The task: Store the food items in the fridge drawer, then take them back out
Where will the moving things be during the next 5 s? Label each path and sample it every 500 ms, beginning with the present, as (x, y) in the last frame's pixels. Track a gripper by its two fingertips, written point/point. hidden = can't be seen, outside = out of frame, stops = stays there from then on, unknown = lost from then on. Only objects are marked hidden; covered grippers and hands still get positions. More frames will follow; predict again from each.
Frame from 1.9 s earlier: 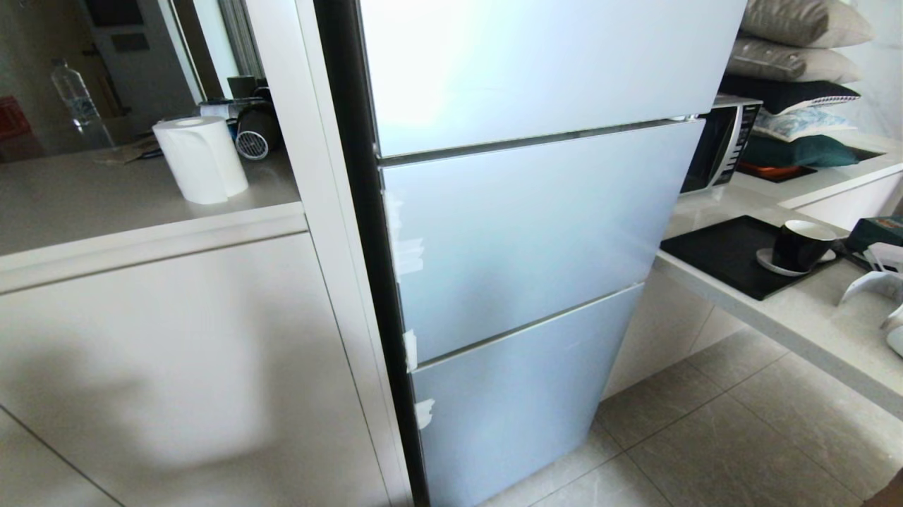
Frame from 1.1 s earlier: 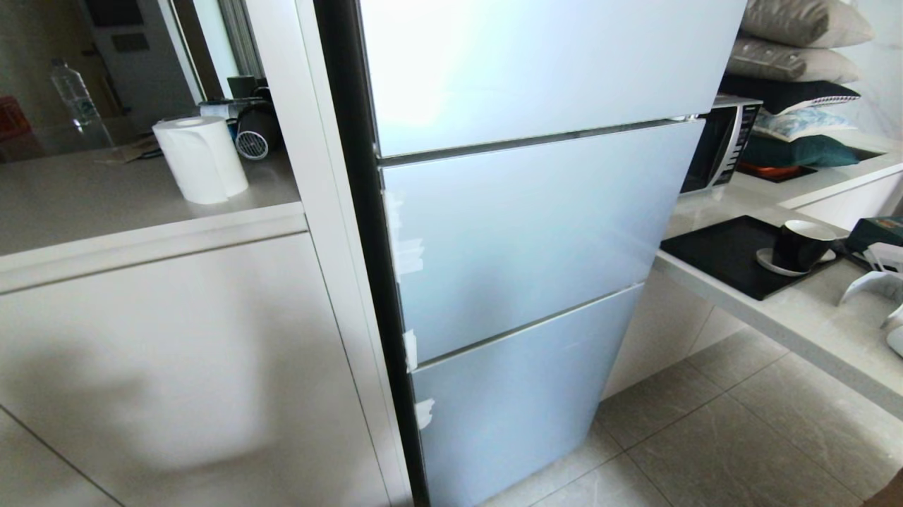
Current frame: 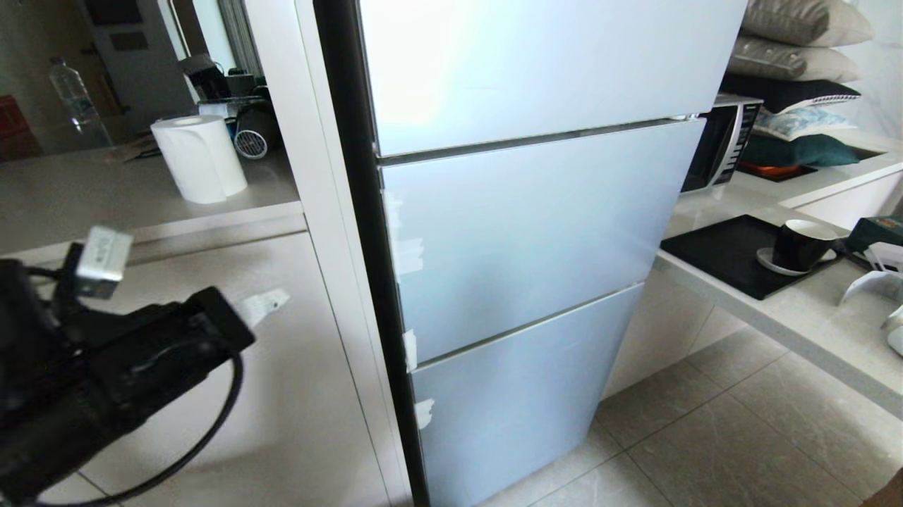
silver fridge door with tape strips: (535, 238) (535, 238) (535, 238) (535, 238) (535, 238) (535, 238) (535, 238) (535, 238) (538, 240) (552, 249) (575, 264)
robot's left gripper: (273, 280)/(274, 279) (310, 209)/(312, 207) (336, 189)/(338, 188) (349, 186)/(350, 185) (355, 184)/(357, 182) (367, 188)/(368, 187) (380, 190)/(382, 189) (397, 203)/(399, 202) (410, 205)/(412, 204) (427, 217)/(429, 216) (464, 237)/(466, 236)

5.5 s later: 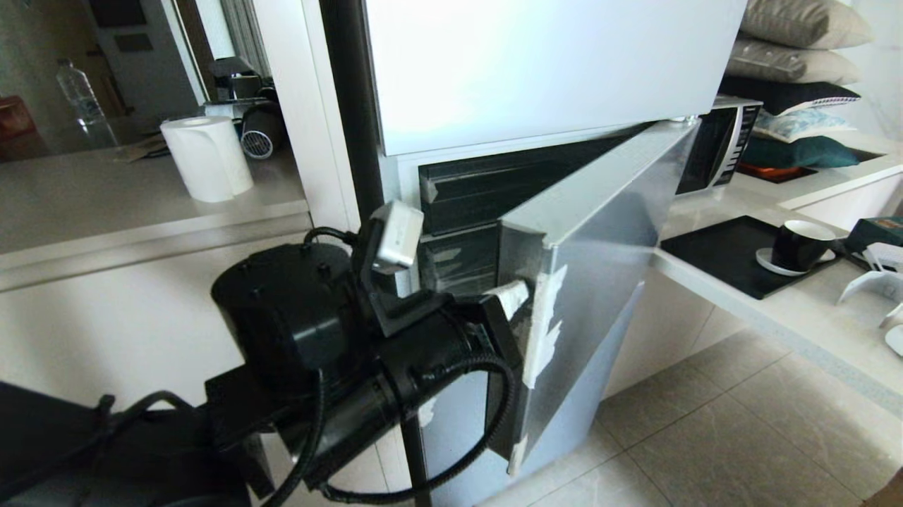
silver fridge door with tape strips: (597, 279) (624, 296) (695, 314) (762, 318) (782, 310) (793, 304) (798, 300) stops
robot's left gripper: (512, 270)/(515, 269) (533, 336)/(536, 337) (512, 286)/(515, 286) (311, 130)/(313, 129) outside/(3, 226) (67, 462)/(71, 462) outside outside outside stops

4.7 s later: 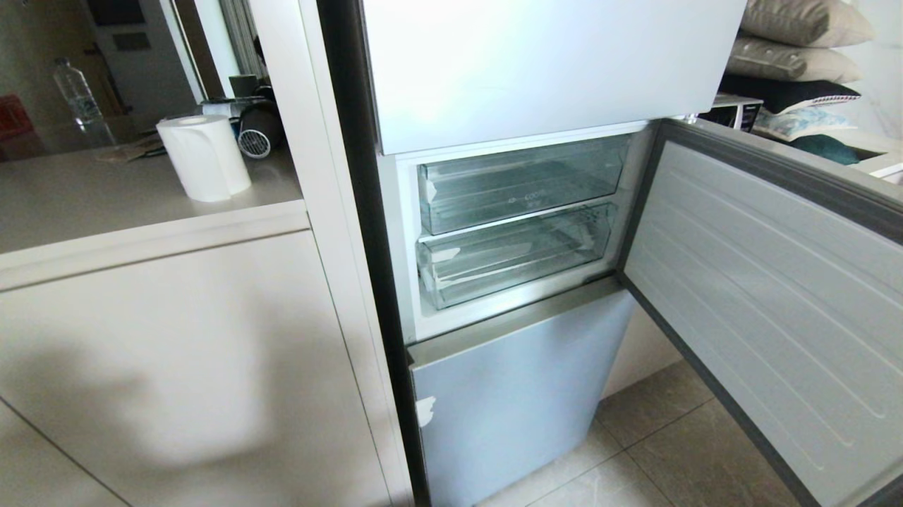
silver fridge door with tape strips: (800, 299) (800, 298) (808, 290) (814, 281) (817, 274) (818, 268) (818, 268) (818, 268) (818, 268) (826, 270) (851, 277)
clear plastic fridge drawer: (518, 255) (518, 255) (518, 255) (518, 255) (518, 255) (518, 255) (518, 255) (518, 255) (518, 255) (533, 256) (590, 260)

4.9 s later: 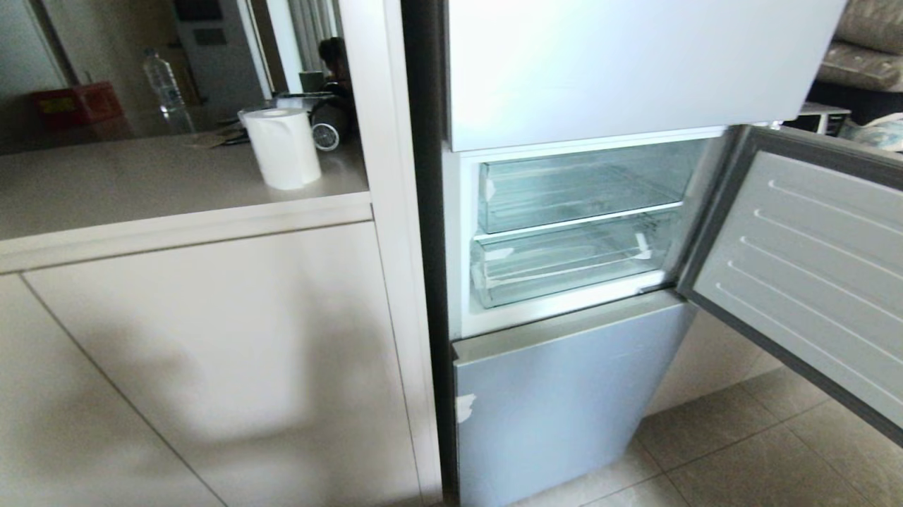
silver fridge door with tape strips: (847, 276) (875, 303) (888, 331) stops
clear plastic fridge drawer: (573, 258) (685, 276) (737, 286) stops
robot's right gripper: outside outside outside outside outside outside outside (776, 354)/(778, 354) (674, 322)/(675, 322) (645, 323)/(673, 318) (628, 302)/(670, 296)

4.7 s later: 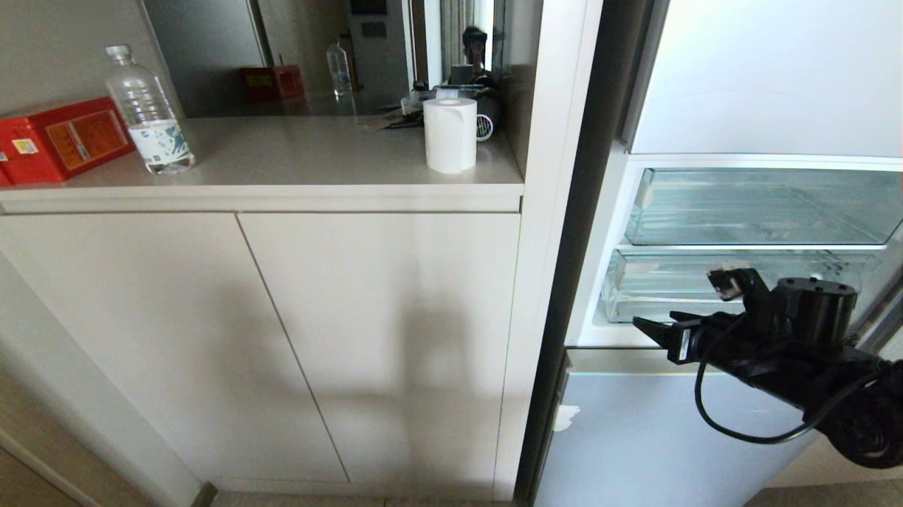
clear plastic fridge drawer: (736, 286) (736, 286) (736, 286) (736, 286) (736, 286) (736, 286) (736, 286) (737, 287) (753, 302) (760, 309) (761, 310)
robot's right gripper: (635, 316)/(672, 310) (622, 301)/(667, 295) (611, 292)/(660, 287) (604, 282)/(654, 278) (601, 279)/(651, 275) (606, 276)/(645, 273) (613, 277)/(614, 277) (610, 281)/(611, 281) (624, 310)/(625, 310) (643, 335)/(677, 335) (703, 343)/(764, 342)

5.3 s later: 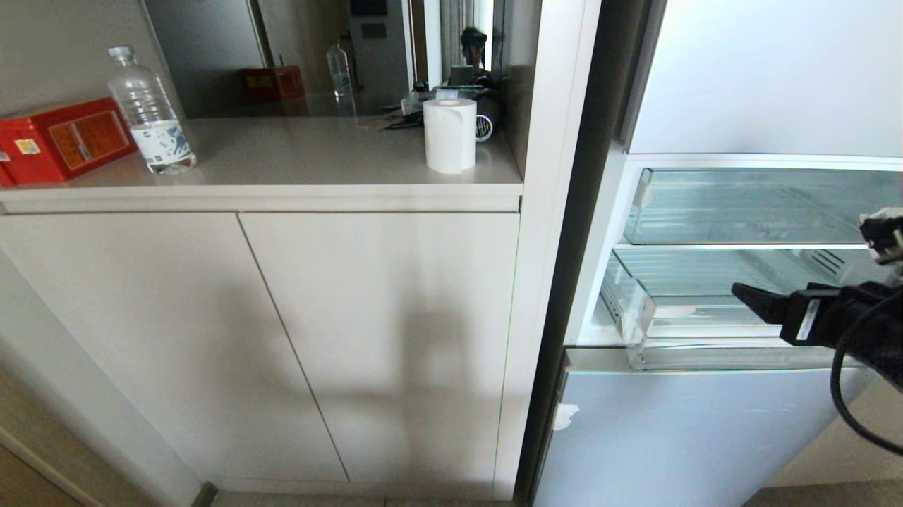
silver fridge door with tape strips: (887, 331) (887, 331) (887, 331) (887, 331) (887, 331) (887, 331) (887, 331) (887, 331) (878, 310) (828, 274) (775, 255)
clear plastic fridge drawer: (761, 310) (767, 320) (774, 330) (782, 341) (790, 351) (790, 351) (790, 351) (790, 351) (745, 337) (597, 303) (519, 294)
robot's right gripper: (734, 282)/(808, 283) (694, 273)/(762, 273) (679, 290)/(744, 292) (706, 318)/(779, 325) (728, 329)/(808, 339) (746, 350)/(831, 361) (751, 334)/(837, 346) (783, 299)/(875, 310) (874, 357)/outside (898, 443)/outside outside

